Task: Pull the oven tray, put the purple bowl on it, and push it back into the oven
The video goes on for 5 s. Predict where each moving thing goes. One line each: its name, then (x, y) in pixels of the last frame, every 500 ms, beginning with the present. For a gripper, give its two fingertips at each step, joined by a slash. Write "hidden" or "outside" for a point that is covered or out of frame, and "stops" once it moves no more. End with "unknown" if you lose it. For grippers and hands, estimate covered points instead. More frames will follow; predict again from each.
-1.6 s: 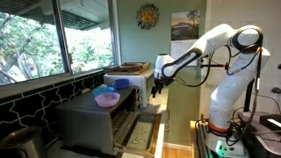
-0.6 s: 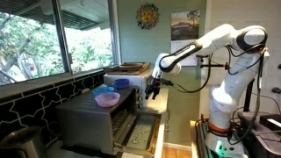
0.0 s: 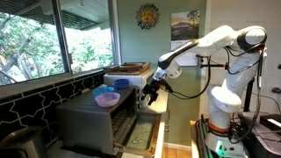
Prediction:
gripper: (149, 105)/(143, 100) (149, 105)/(142, 100) (145, 106)/(139, 99) (140, 110)/(135, 102) (134, 112)/(130, 102) (130, 112)/(127, 105) (127, 110)/(126, 108) (126, 109)/(126, 108) (127, 109)/(126, 108) (128, 109)/(128, 108) (130, 109)/(130, 108)

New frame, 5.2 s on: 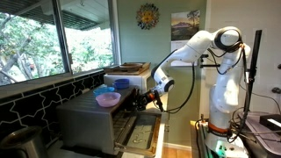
wire oven tray: (117, 114) (120, 114) (122, 114) (124, 114) stops
gripper: (131, 109)/(131, 108) (134, 109)/(133, 108) (136, 108)/(135, 108) (137, 108)/(137, 108) (138, 108)/(137, 108) (138, 109)/(137, 108) (138, 109)/(138, 108) (143, 112)/(139, 107) (145, 108)/(140, 99) (152, 104)/(147, 97) (157, 96)/(153, 90)

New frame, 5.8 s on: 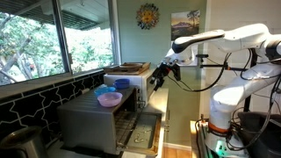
light purple bowl: (110, 99) (110, 99) (110, 99) (110, 99) (110, 99) (110, 99) (110, 99) (111, 99) (115, 95) (127, 91) (140, 95)
gripper: (155, 91)/(151, 85) (148, 85)/(146, 81) (136, 85)/(133, 85) (132, 86)/(126, 88) (127, 89)/(120, 90) (123, 92)/(118, 93) (122, 94)/(116, 96) (119, 96)/(118, 96) (119, 91)/(119, 91) (130, 86)/(130, 86) (141, 91)/(141, 91)

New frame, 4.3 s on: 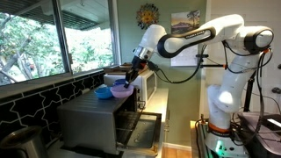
light purple bowl: (122, 91) (137, 91) (142, 99) (139, 102) (137, 105) (135, 106) (130, 105) (129, 107) stops
gripper: (126, 87)/(126, 87) (138, 88)/(138, 88) (145, 97)/(145, 97) (143, 99)/(142, 99) (141, 101)/(140, 101) (141, 102)/(140, 102) (137, 102)/(136, 103) (136, 105)/(135, 105) (136, 104)/(134, 105) (138, 101)/(130, 101) (141, 98)/(133, 98)

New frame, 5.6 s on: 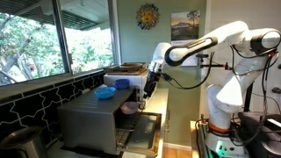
light purple bowl: (130, 108) (130, 108) (130, 108) (130, 108) (130, 108) (130, 108) (130, 108) (129, 108) (128, 108) (126, 107) (124, 107)
wire oven tray: (125, 115) (125, 115) (125, 115) (125, 115) (125, 115) (125, 115) (125, 115) (125, 115) (123, 115) (121, 114) (118, 114)
gripper: (149, 97)/(145, 98) (151, 101)/(149, 104) (148, 103)/(147, 107) (144, 105)/(143, 110) (144, 106)/(143, 110) (147, 106)/(146, 110) (147, 106)/(147, 110) (146, 107)/(145, 112) (144, 108)/(142, 113) (141, 108)/(139, 113) (139, 108)/(136, 112)

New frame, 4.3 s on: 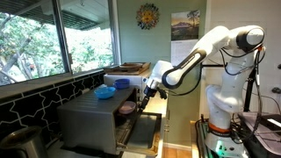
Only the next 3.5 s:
light purple bowl: (126, 108) (124, 107) (122, 107) (121, 107) stops
wire oven tray: (122, 115) (119, 114) (117, 114) (115, 114) stops
gripper: (142, 108)/(140, 113) (139, 108)/(137, 112) (138, 108)/(134, 112) (136, 108)/(131, 111) (135, 108)/(130, 111) (136, 109)/(131, 112) (144, 106)/(142, 109) (152, 93)/(151, 94)

